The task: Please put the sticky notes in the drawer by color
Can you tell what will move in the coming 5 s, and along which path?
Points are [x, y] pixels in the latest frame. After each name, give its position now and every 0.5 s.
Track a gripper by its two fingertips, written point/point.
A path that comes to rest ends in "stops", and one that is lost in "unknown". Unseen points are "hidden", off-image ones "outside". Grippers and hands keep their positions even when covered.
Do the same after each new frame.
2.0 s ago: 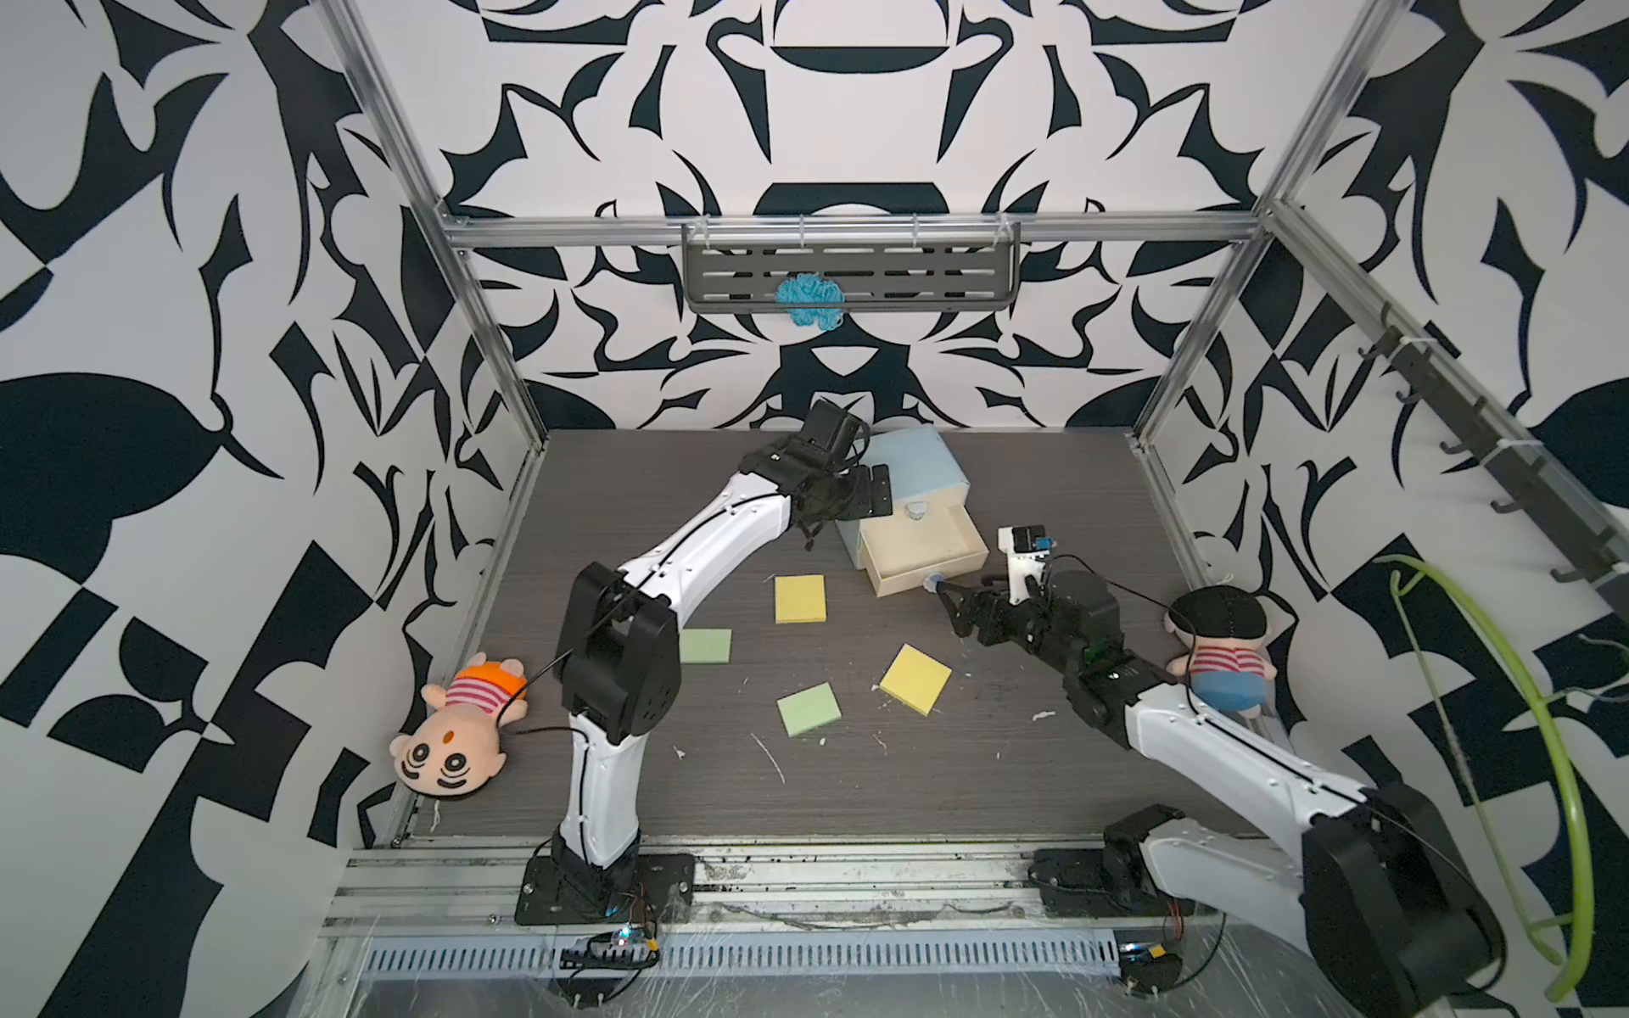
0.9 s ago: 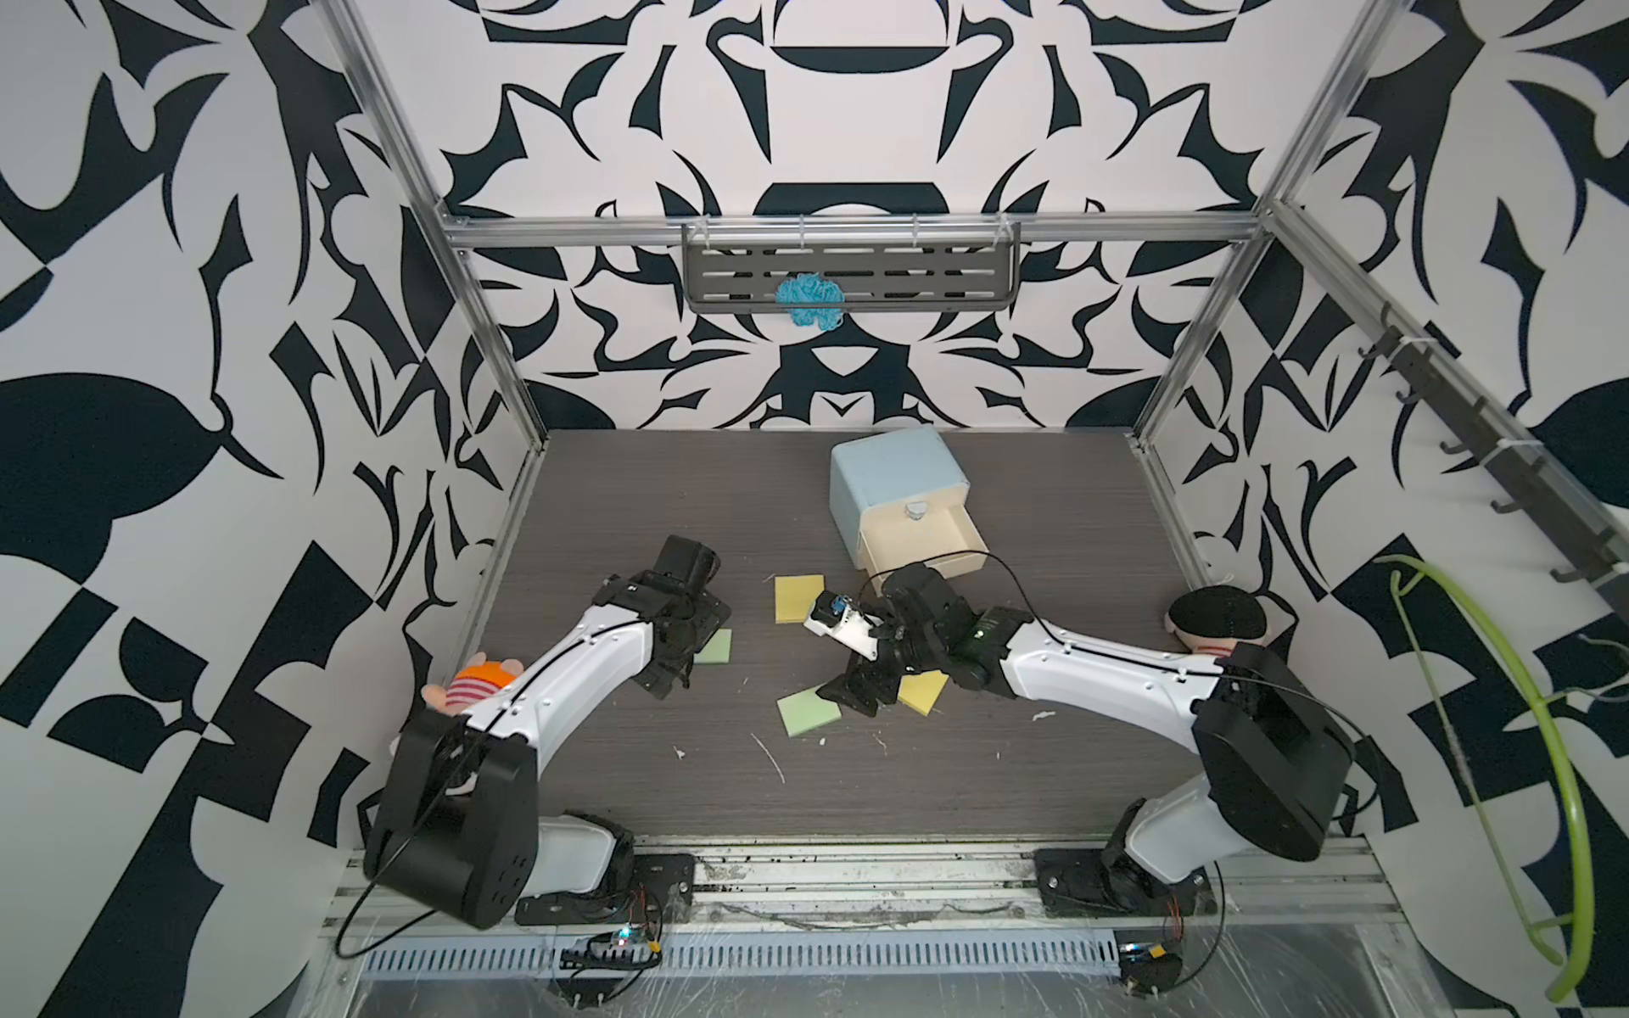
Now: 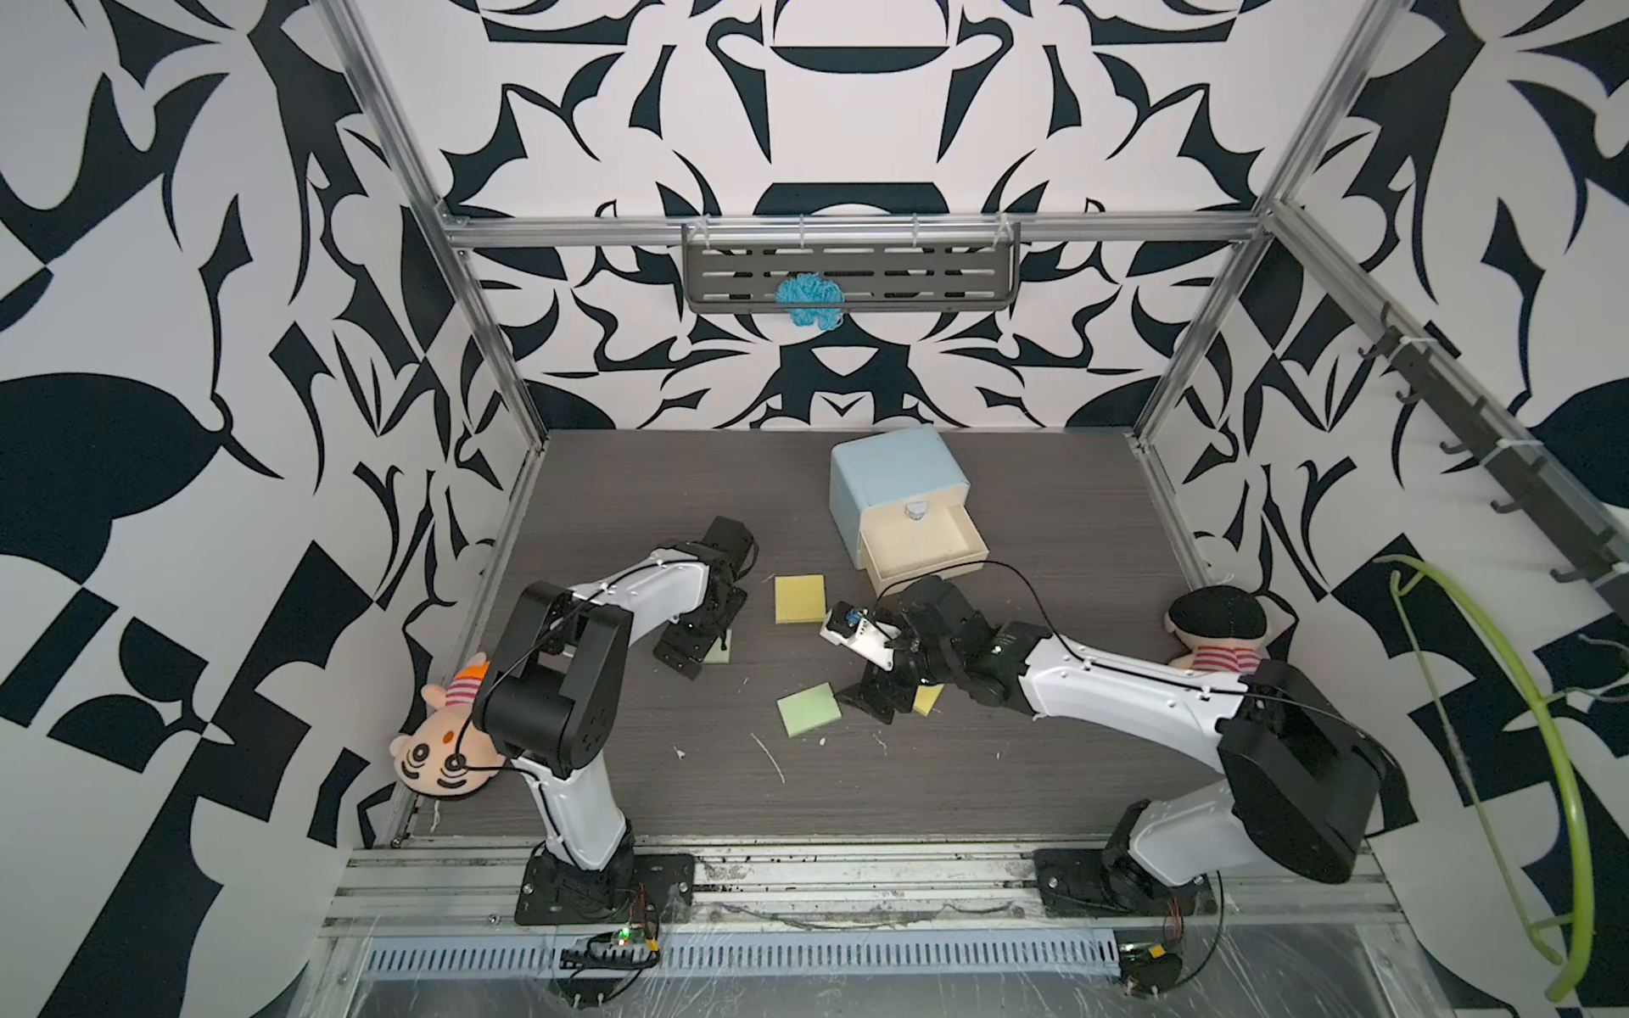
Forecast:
green sticky note pad: [708, 646] [723, 631] [723, 634] [723, 634] [723, 634] [726, 635] [729, 636] [752, 630] [796, 622] [810, 623] [816, 624]
left gripper: [675, 672]/[718, 636] [697, 618]/[746, 588] [715, 621]/[741, 616] [720, 636]/[741, 629] [720, 634]/[736, 624] [721, 636]/[736, 626] [722, 638]/[736, 628] [747, 629]/[759, 619] [803, 618]/[809, 608] [821, 618]/[826, 608] [823, 621]/[831, 604]
right gripper: [835, 697]/[886, 723] [843, 692]/[891, 720] [843, 690]/[893, 723] [843, 690]/[893, 723] [843, 690]/[893, 723] [836, 678]/[885, 712] [830, 666]/[877, 701] [832, 615]/[869, 649] [832, 571]/[860, 598] [820, 581]/[839, 602] [824, 588]/[835, 603]

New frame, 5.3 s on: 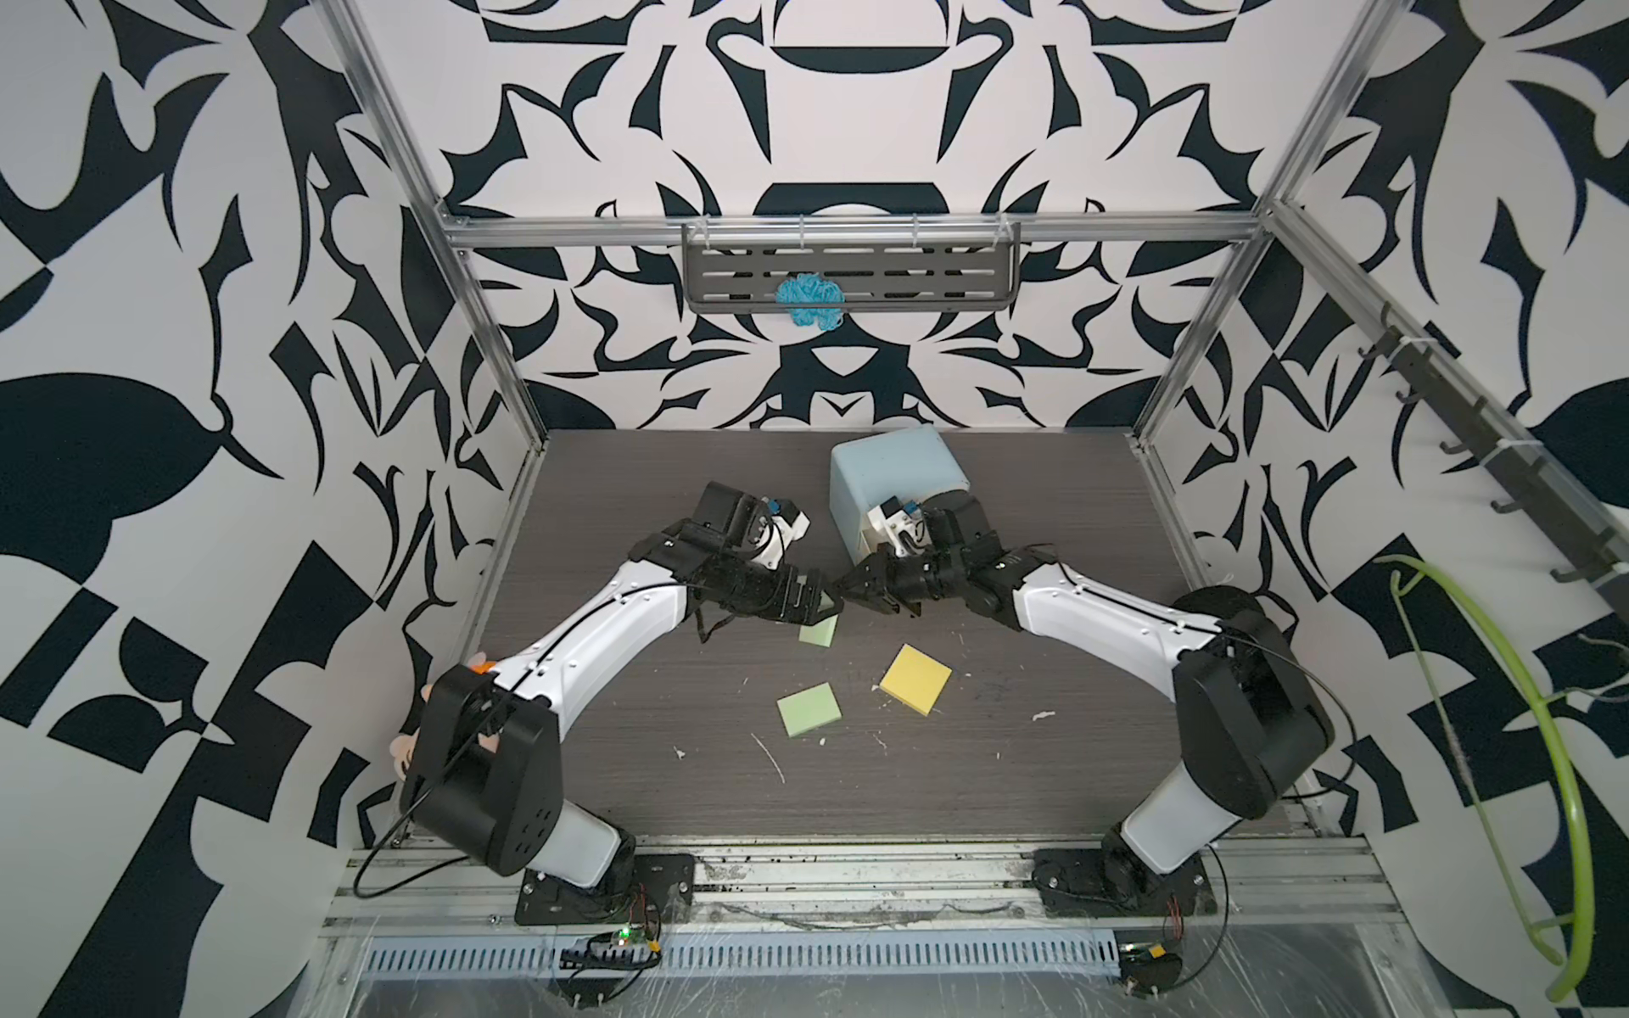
green sticky note pad: [820, 624] [885, 566] [904, 551] stops
green sticky note pad: [809, 710] [809, 710] [809, 710] [809, 710] [809, 710] [809, 710] [813, 707] [816, 703] [818, 701] [824, 696] [844, 683]
left gripper: [825, 624]/[835, 601] [817, 643]/[850, 610] [814, 649]/[855, 613] [816, 681]/[859, 649] [807, 723]/[843, 685] [797, 751]/[825, 705] [800, 742]/[821, 707] [805, 731]/[818, 709] [808, 725]/[817, 710] [813, 719]/[820, 706] [829, 705]/[834, 693]
right gripper: [830, 590]/[835, 601] [898, 545]/[903, 555] [915, 521]/[930, 543] [938, 518]/[954, 548] [953, 528]/[967, 559] [954, 537]/[970, 570] [954, 539]/[970, 572] [953, 540]/[970, 573] [948, 547]/[967, 580] [936, 579]/[962, 611] [897, 656]/[932, 685]

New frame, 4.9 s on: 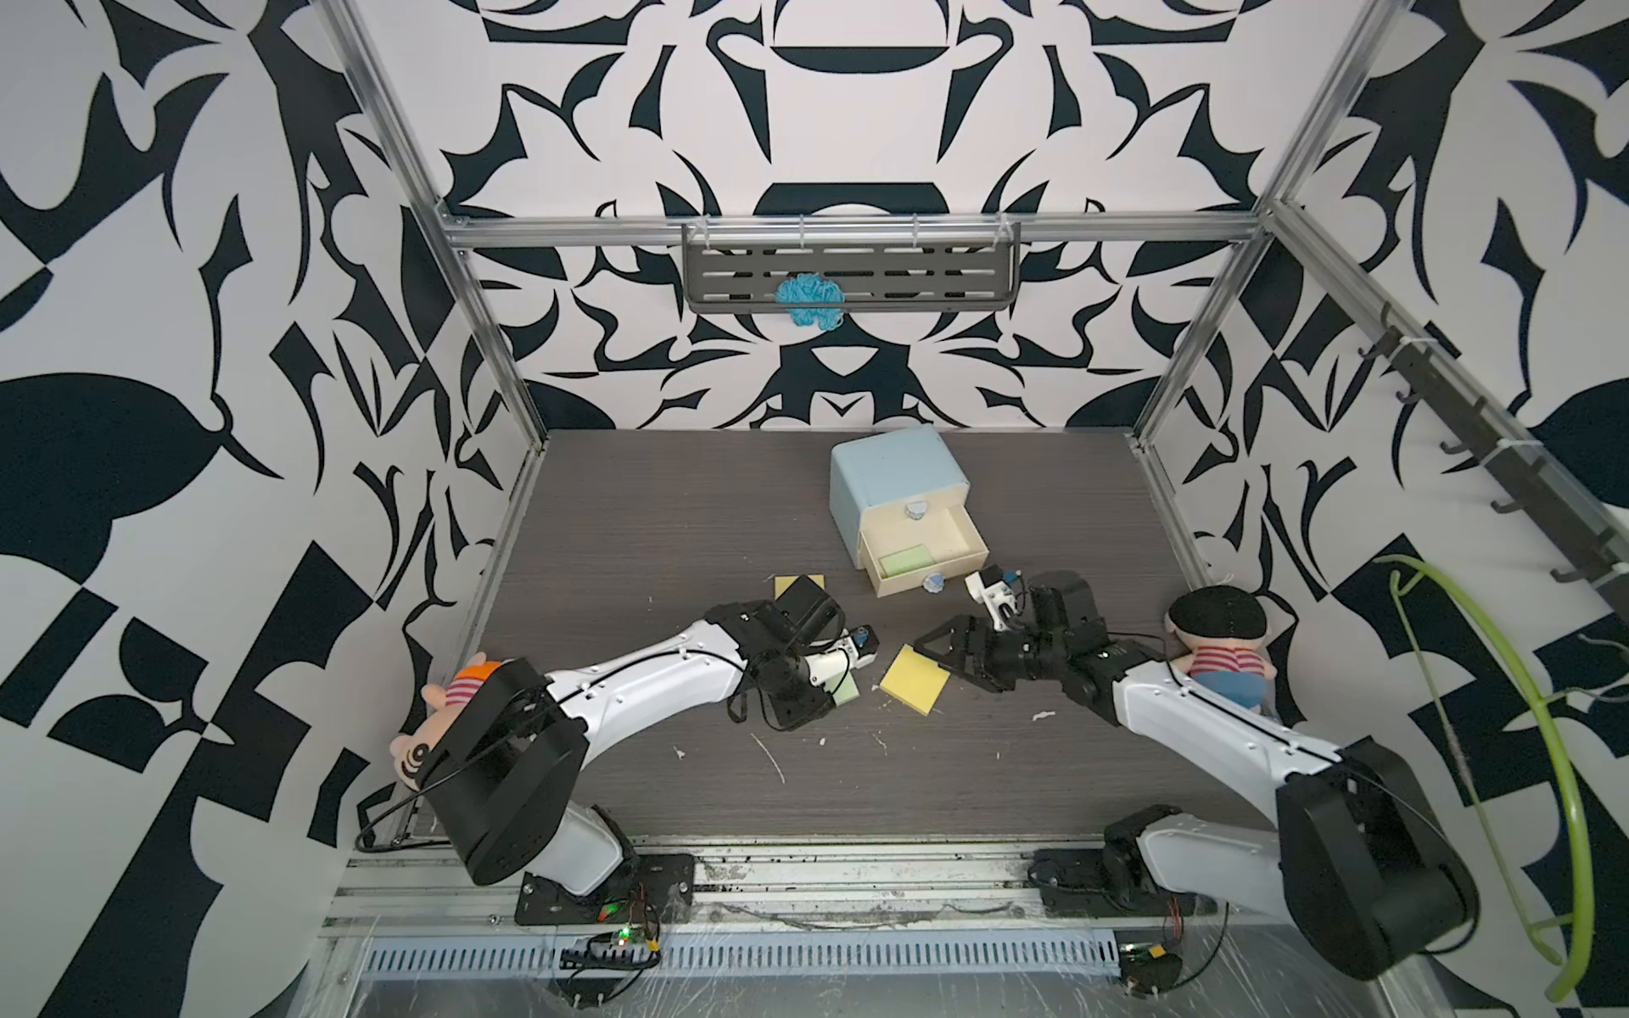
green sticky note pad: [837, 685] [851, 680] [856, 674] [886, 619] [929, 540] [933, 548] [934, 550] [934, 550] [933, 547] [932, 545] hidden
left gripper: [825, 708]/[830, 695] [836, 703]/[839, 690] [836, 717]/[849, 691] [842, 721]/[871, 688] [853, 718]/[899, 682] [853, 720]/[899, 686] [855, 651]/[892, 608] [857, 564]/[884, 508] [858, 529]/[882, 468] stops
right gripper: [914, 644]/[954, 674] [866, 667]/[889, 689] [867, 666]/[878, 677] [899, 612]/[907, 620] [942, 534]/[949, 542] [946, 517]/[971, 536] [943, 550]/[971, 577] [939, 595]/[967, 630] [930, 601]/[957, 641] [921, 579]/[944, 622] [913, 556]/[932, 599]

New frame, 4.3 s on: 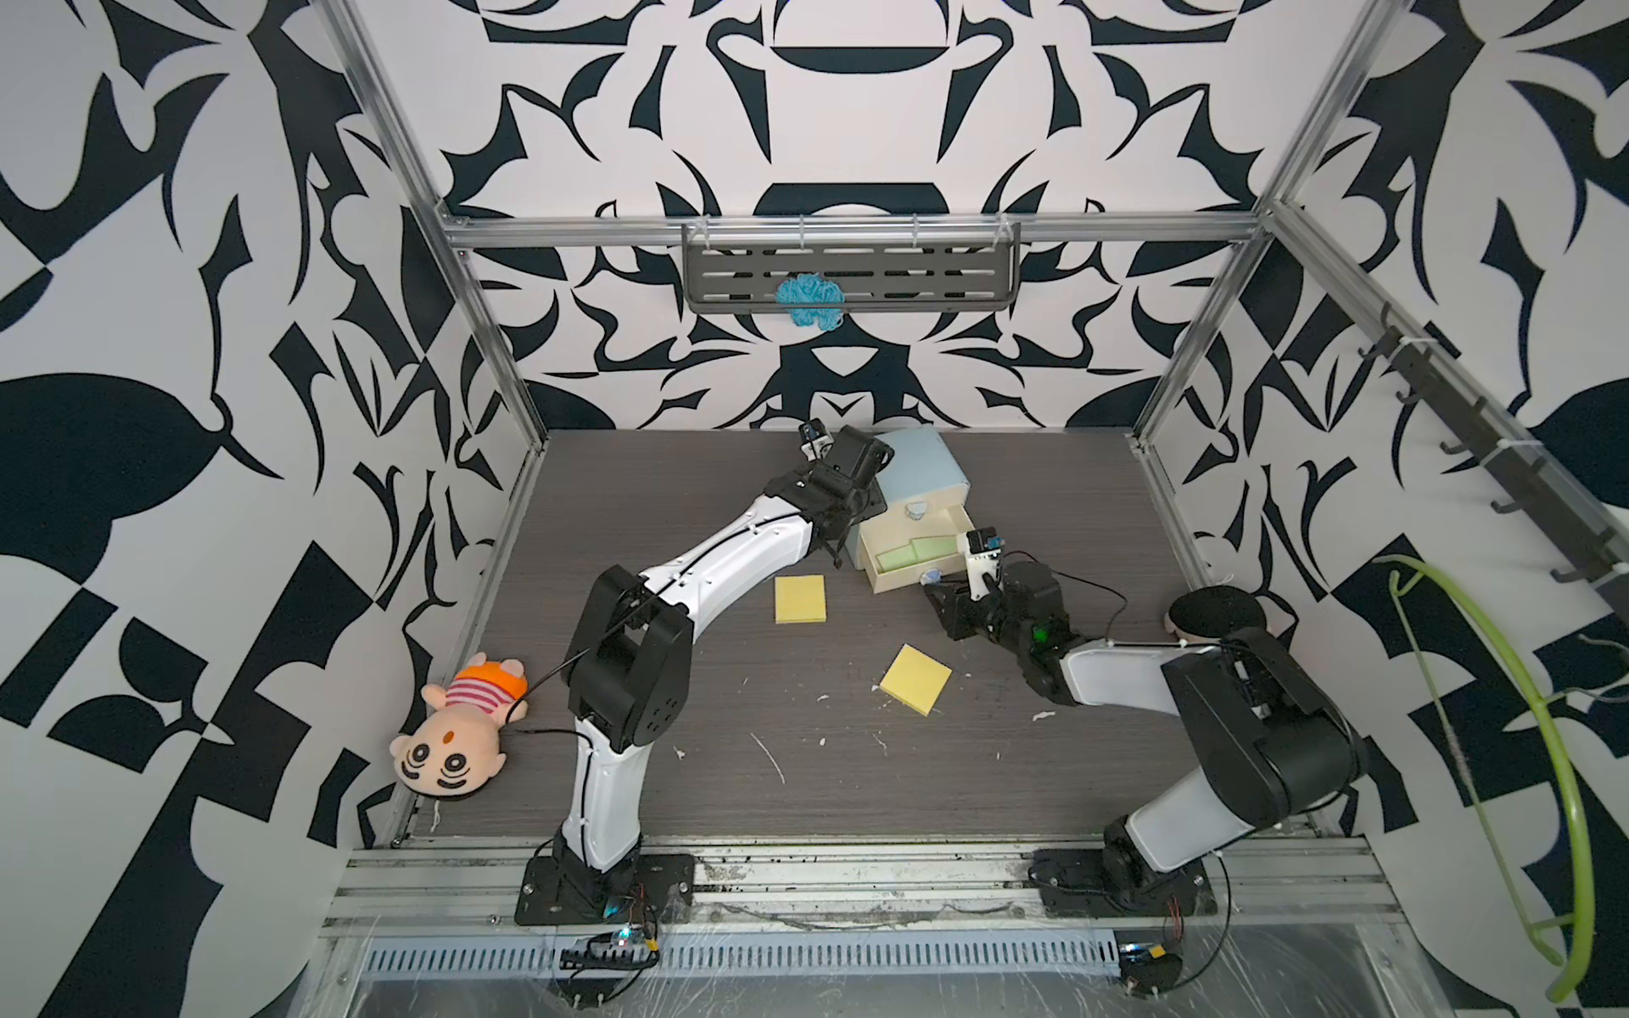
cream drawer with blue knob: hidden hidden [901, 534] [901, 534] [901, 534] [901, 536] [907, 551] [911, 568] stops
left gripper: [858, 529]/[883, 468] [857, 528]/[882, 467] [855, 527]/[881, 466] [855, 527]/[881, 466] [854, 527]/[879, 466] [853, 527]/[878, 466] [853, 527]/[878, 466] [853, 527]/[878, 466] [850, 527]/[876, 466] [850, 540]/[850, 494] [818, 605]/[829, 564]
right gripper: [924, 588]/[949, 631] [916, 565]/[937, 608] [909, 542]/[924, 585] [903, 544]/[918, 584] [898, 545]/[912, 572] [898, 547]/[909, 563] [909, 570]/[917, 583] [919, 593]/[926, 606] [916, 596]/[926, 618] [924, 590]/[942, 634] [915, 610]/[940, 653]

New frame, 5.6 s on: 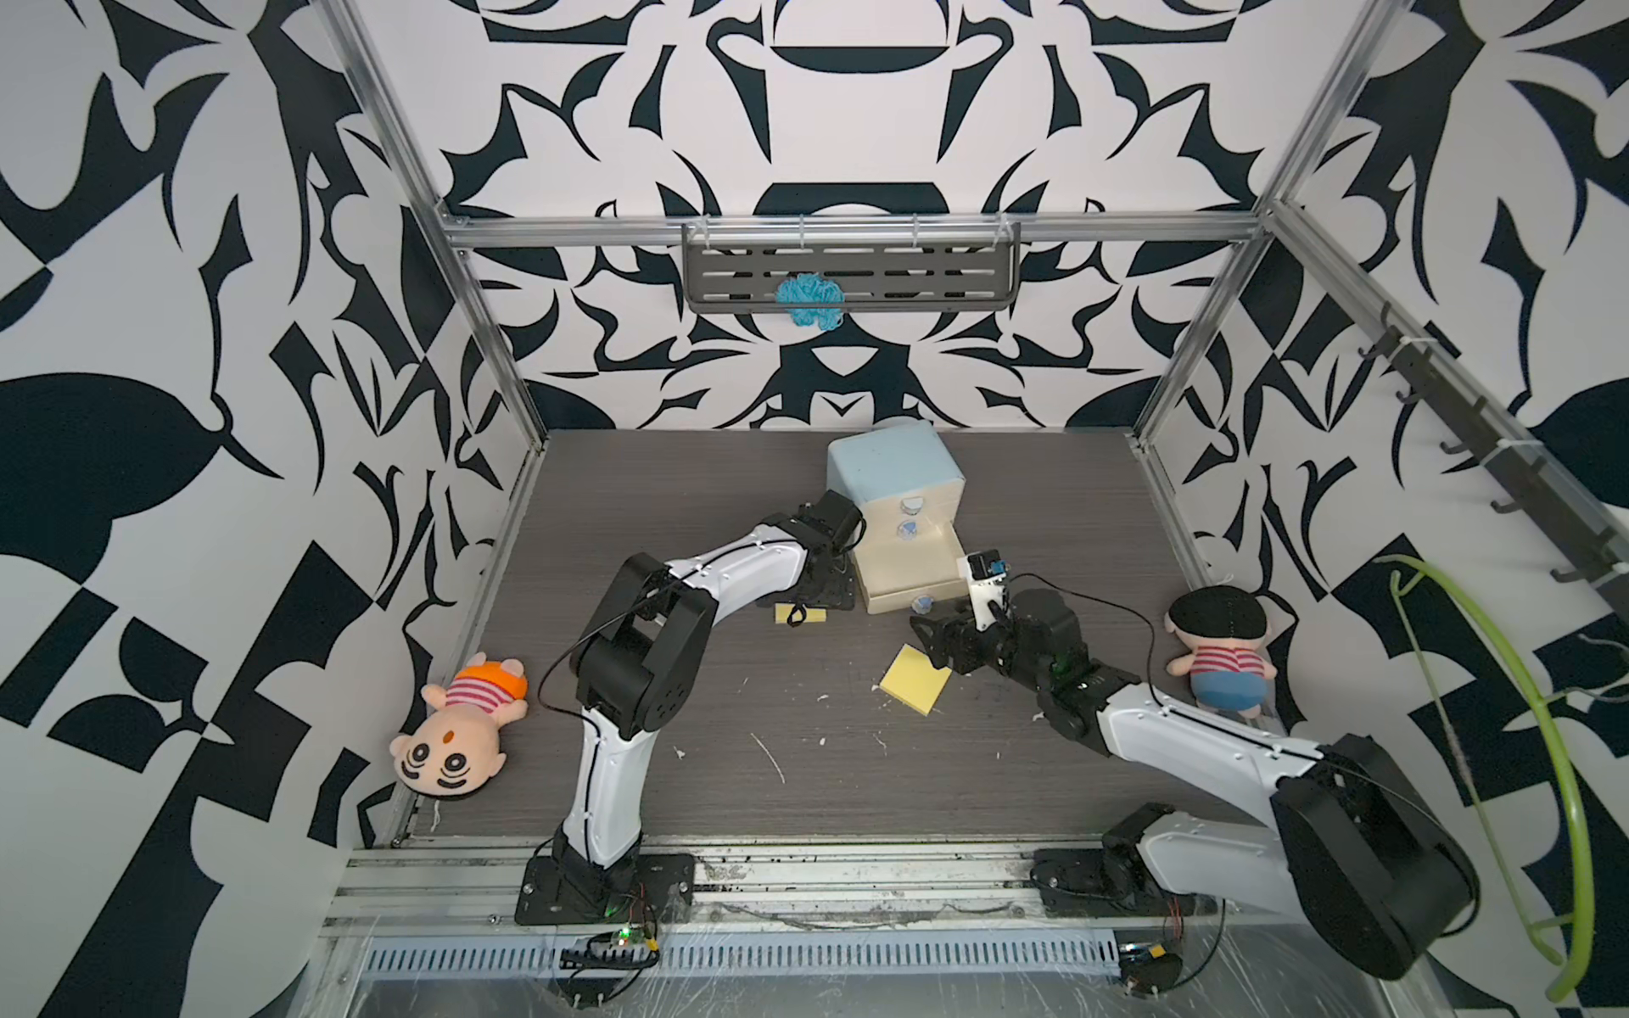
yellow sticky note pad: [799, 598] [799, 600] [799, 603] [801, 610] [815, 622] [845, 626] [853, 624] [877, 604] [891, 583] [888, 565] [896, 568]
left gripper: [814, 613]/[825, 575] [811, 613]/[819, 585] [809, 613]/[814, 596] [811, 620]/[815, 606] [823, 632]/[827, 619] [850, 634]/[855, 621] [852, 635]/[860, 620] [846, 646]/[875, 616] [832, 664]/[876, 624] stops
right gripper: [911, 621]/[937, 664] [911, 621]/[937, 664] [911, 621]/[937, 664] [902, 609]/[928, 650] [881, 589]/[909, 626] [865, 590]/[896, 626] [868, 589]/[888, 611] [892, 578]/[903, 592] [914, 562]/[921, 575] [911, 550]/[921, 565] [914, 534]/[932, 565]

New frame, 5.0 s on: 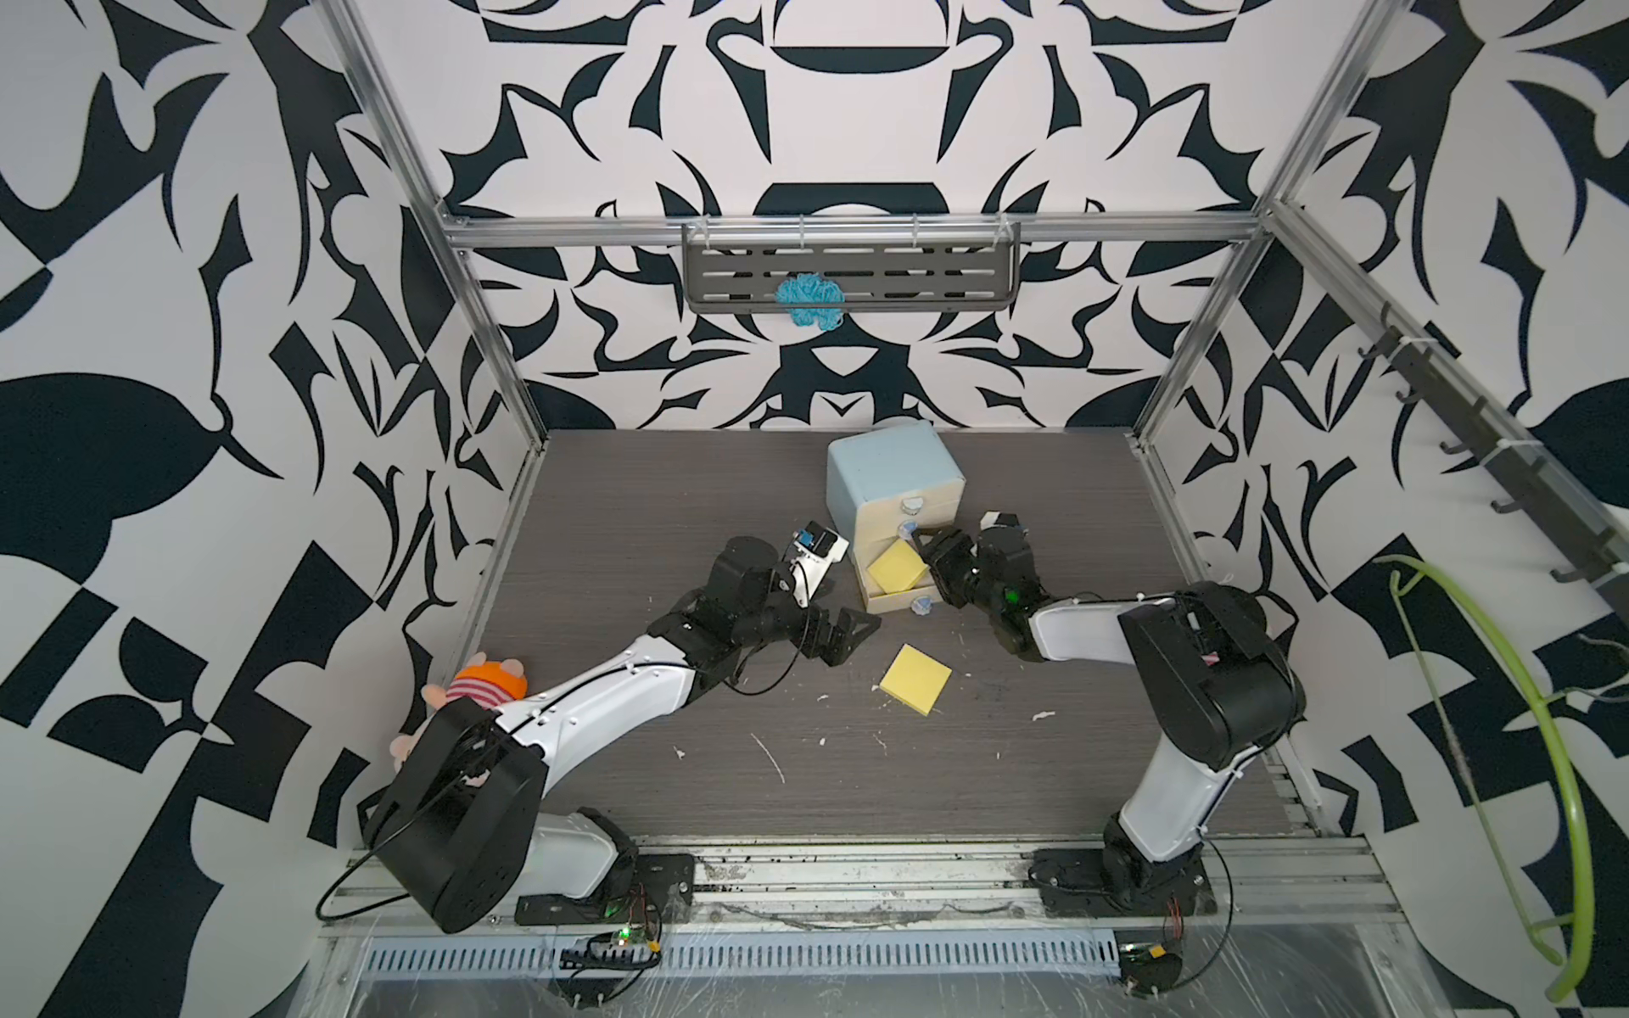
left gripper: [835, 662]/[881, 621] [865, 683]/[906, 642] [924, 741]/[958, 696] [924, 739]/[953, 688] [919, 726]/[945, 678] [915, 715]/[936, 677] [921, 704]/[934, 680] stops
right gripper: [914, 534]/[932, 565] [939, 537]/[949, 567] [991, 584]/[994, 619] [1000, 597]/[998, 633] [1000, 600]/[995, 636] [1000, 601]/[995, 637] [1000, 603]/[995, 639] [998, 604]/[994, 640] [979, 616]/[989, 651] [945, 649]/[979, 678] [937, 652]/[967, 685]

